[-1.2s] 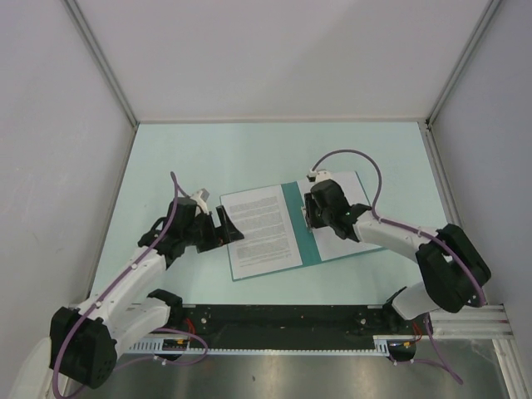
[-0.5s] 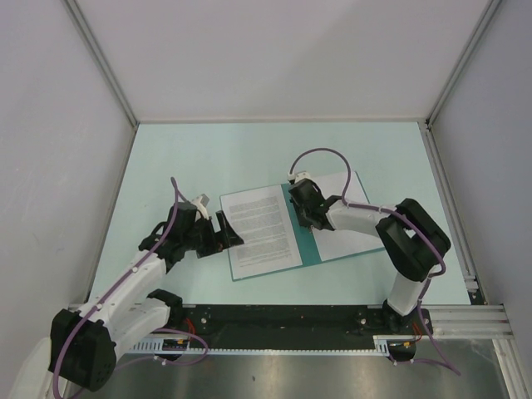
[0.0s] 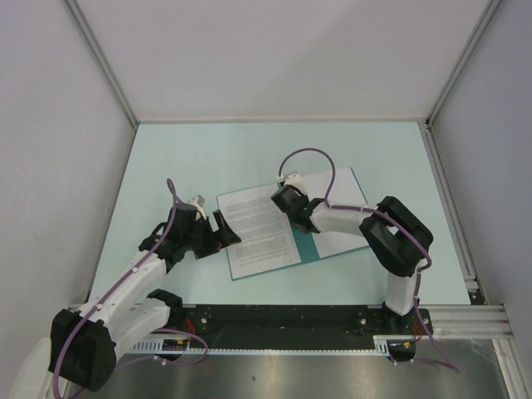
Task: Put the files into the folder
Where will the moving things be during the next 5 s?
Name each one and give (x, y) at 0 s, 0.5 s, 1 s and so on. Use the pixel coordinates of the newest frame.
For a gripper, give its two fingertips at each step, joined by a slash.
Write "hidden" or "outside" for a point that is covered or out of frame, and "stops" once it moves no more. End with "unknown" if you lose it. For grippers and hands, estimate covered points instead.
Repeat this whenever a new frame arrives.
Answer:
teal folder with paper sheets: (298, 222) (296, 220) (295, 219) (293, 218) (292, 213) (294, 210) (294, 209) (293, 209) stops
robot's left gripper: (219, 249)/(239, 240) (216, 257)/(236, 244) (219, 264)/(238, 250) (214, 266)/(233, 251) (219, 269)/(237, 254) (233, 272)/(243, 253) (248, 255)/(250, 233) (251, 251)/(252, 234) (255, 254)/(257, 240) (255, 242)/(255, 240) (252, 226)/(252, 226)
robot's right gripper: (302, 216)/(304, 216) (301, 214)/(302, 213) (298, 213)/(299, 213) (298, 213)/(299, 213) (297, 205)/(298, 205) stops

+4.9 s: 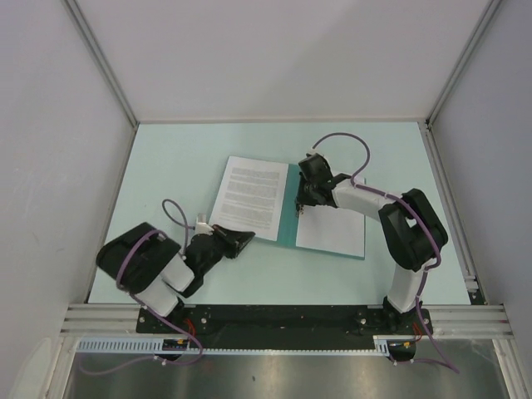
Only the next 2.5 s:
teal folder with paper sheets: (289, 206) (294, 204) (310, 217) (321, 226) (319, 222) (314, 220)
robot's left gripper: (253, 231)/(253, 231) (252, 214)/(252, 214) (263, 225)/(263, 225) (279, 241)/(279, 241) (278, 241)/(299, 264) (273, 226)/(293, 247)
robot's right gripper: (297, 201)/(298, 202) (288, 197)/(308, 200) (327, 183)/(350, 195) (308, 177)/(330, 188) (343, 209)/(343, 209) (344, 199)/(368, 207)

